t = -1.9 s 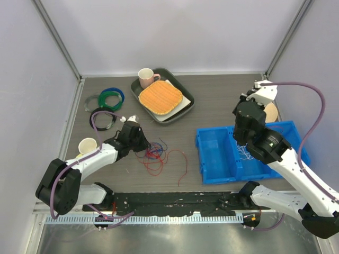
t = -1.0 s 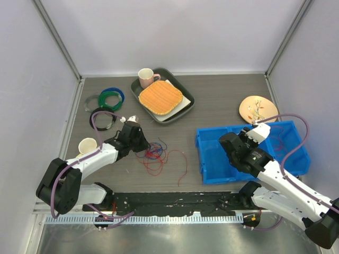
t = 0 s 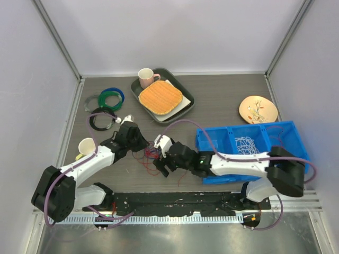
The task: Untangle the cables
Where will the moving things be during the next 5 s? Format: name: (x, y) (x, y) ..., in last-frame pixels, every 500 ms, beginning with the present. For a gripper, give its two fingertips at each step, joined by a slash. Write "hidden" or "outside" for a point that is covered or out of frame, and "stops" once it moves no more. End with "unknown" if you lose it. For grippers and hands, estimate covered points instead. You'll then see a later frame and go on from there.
red cable: (160, 159) (157, 157) (170, 140) (180, 132) (163, 140) (160, 141) (160, 141) (158, 140) (151, 140) (151, 139) (154, 133)
red cable: (150, 157) (144, 155) (147, 141) (147, 137) (142, 146) (148, 146) (150, 146) (148, 144) (143, 143) (142, 143) (138, 140)
blue cable: (155, 150) (145, 149) (157, 140) (181, 147) (175, 156) (172, 156) (171, 156) (168, 157) stops
blue cable: (153, 150) (143, 149) (145, 144) (179, 145) (166, 151) (162, 150) (162, 150) (159, 149) (156, 148) stops
robot's left gripper: (148, 144)/(148, 144) (140, 146)/(141, 146) (113, 144)/(113, 143) (108, 148)/(108, 148) (101, 157)/(111, 143) (127, 139)/(138, 132) (152, 145)/(159, 144) (148, 137)/(148, 137) (137, 137)/(137, 137) (137, 138)/(137, 138) (121, 141)/(121, 141)
robot's right gripper: (158, 166)/(167, 153) (160, 156)/(160, 156) (203, 122)/(203, 122) (199, 117)/(199, 117) (171, 126)/(171, 126) (165, 131)/(165, 131) (163, 132)/(163, 132) (162, 141)/(170, 134) (163, 143)/(171, 134) (148, 133)/(155, 127) (166, 111)/(166, 111)

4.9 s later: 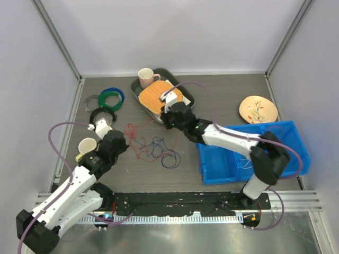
red cable: (151, 137) (177, 108) (188, 118) (196, 123) (196, 124) (194, 128) (185, 130) (162, 137) (164, 140) (167, 141) (187, 106)
red cable: (138, 142) (139, 128) (144, 131) (175, 138) (176, 139) (173, 139) (171, 124) (147, 141) (149, 146) (154, 149) (144, 138)
blue cable: (156, 147) (155, 149) (155, 149) (159, 148) (162, 150) (164, 150) (165, 148) stops
robot's left gripper: (123, 140)/(123, 140) (108, 144)/(108, 144) (111, 142)/(112, 141) (123, 140)/(135, 131) (163, 136)/(178, 141) (181, 125)/(192, 132) (175, 108)/(175, 108) (155, 105)/(156, 105) (160, 116)/(160, 116) (163, 118)/(164, 118) (129, 117)/(129, 117)
robot's right gripper: (162, 117)/(162, 117) (216, 83)/(216, 83) (232, 102)/(232, 102) (204, 99)/(204, 99) (201, 106)/(201, 106) (200, 112)/(200, 112) (199, 112)/(199, 112) (178, 129)/(183, 115) (165, 133)/(166, 121) (160, 124)/(160, 124) (204, 87)/(204, 87)

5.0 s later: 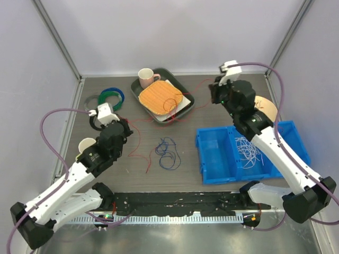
red cable: (189, 103) (209, 103) (236, 104) (244, 103) (235, 103) (242, 101) (267, 107) (282, 135) (282, 142) stops
red cable: (143, 137) (134, 148) (122, 153) (121, 154) (126, 153) (134, 153) (140, 152) (138, 152) stops
yellow mug: (87, 148) hidden (85, 155) (74, 160) (64, 161) (57, 161) stops
robot's left gripper: (125, 119)/(125, 119) (99, 137)/(99, 136) (84, 147)/(84, 147) (97, 140)/(97, 140) (107, 132)/(108, 132) (133, 134)/(134, 133) (141, 136)/(152, 132) (126, 131)/(142, 124) (104, 131)/(120, 120) (79, 135)/(93, 120) (76, 149)/(85, 132)
robot's right gripper: (211, 85)/(211, 85) (244, 84)/(244, 84) (270, 90)/(270, 90) (255, 87)/(255, 87) (233, 91)/(233, 91) (261, 85)/(261, 85) (302, 97)/(302, 97) (315, 128)/(315, 128) (299, 124)/(309, 138) (245, 92)/(261, 99) (217, 95)/(234, 98)

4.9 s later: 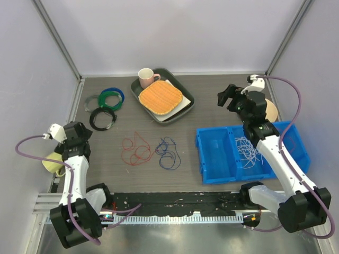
red cable: (137, 151) (137, 151) (139, 151) (140, 146) (137, 144) (136, 141) (148, 126) (206, 77) (270, 95) (288, 103) (296, 107)
robot's left gripper: (74, 150)/(83, 133) (110, 145)/(121, 132) (128, 143)/(128, 143) (130, 129)/(130, 129) (132, 126)/(132, 126) (129, 129)/(129, 129) (115, 137)/(127, 131) (124, 140)/(137, 133) (140, 146)/(153, 139) (149, 152)/(163, 146) (152, 152)/(166, 147)
robot's right gripper: (219, 95)/(235, 98) (185, 111)/(200, 106) (184, 111)/(200, 106) (155, 140)/(163, 125) (142, 155)/(146, 139) (135, 146)/(135, 146) (145, 112)/(145, 112) (218, 61)/(218, 61) (284, 92)/(284, 92) (312, 103)/(312, 103) (322, 108)/(322, 108)

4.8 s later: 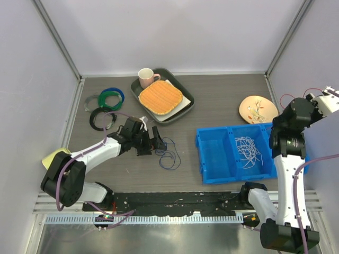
red cable: (296, 107) hidden hidden (279, 140) stops
blue cable: (169, 157) (169, 157) (169, 157) (169, 157) (169, 157) (170, 156) (170, 156) (169, 158) (162, 157) (159, 154) (165, 146)
blue cable: (165, 148) (165, 148) (165, 148) (166, 147) (166, 147) (167, 147) (165, 147) (159, 147) (148, 145) (142, 144) (143, 144)
robot's left gripper: (152, 153)/(166, 148) (152, 152)/(166, 147) (153, 153)/(167, 148) (157, 153)/(167, 150) (166, 149)/(166, 149) (154, 145)/(163, 142) (162, 150)/(162, 150) (146, 138)/(146, 138) (131, 133)/(131, 133) (122, 130)/(122, 130) (107, 137)/(107, 137)
robot's right gripper: (323, 106)/(323, 106) (320, 121)/(320, 121) (302, 128)/(309, 141) (281, 107)/(297, 121) (219, 110)/(232, 103) (176, 128)/(187, 115) (174, 128)/(185, 116) (162, 138)/(173, 127) (158, 146)/(169, 138) (156, 147)/(156, 147) (181, 129)/(181, 129)

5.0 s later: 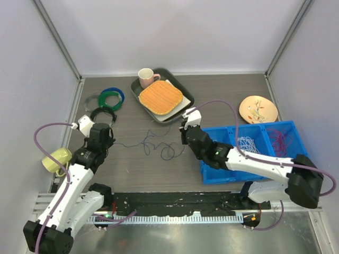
blue cable: (167, 144) (183, 99) (187, 103) (196, 102) (209, 103) (213, 130) (214, 134) (218, 135) (229, 125) (226, 112) (230, 104)
blue cable: (144, 144) (137, 137) (133, 142) (131, 144) (131, 144) (133, 143) (138, 141) stops
robot's left gripper: (107, 137)/(107, 137) (111, 134)/(112, 134) (113, 143)/(128, 133) (115, 146)/(130, 136) (120, 149)/(135, 139) (128, 147)/(137, 141) (135, 145)/(135, 145) (135, 142)/(135, 142) stops
robot's right gripper: (182, 127)/(182, 127) (219, 71)/(219, 71) (201, 72)/(201, 72) (206, 73)/(206, 73) (220, 77)/(220, 77) (225, 105)/(225, 105) (232, 121)/(232, 121) (240, 122)/(240, 122) (252, 101)/(252, 101) (244, 83)/(244, 83) (254, 54)/(254, 54)

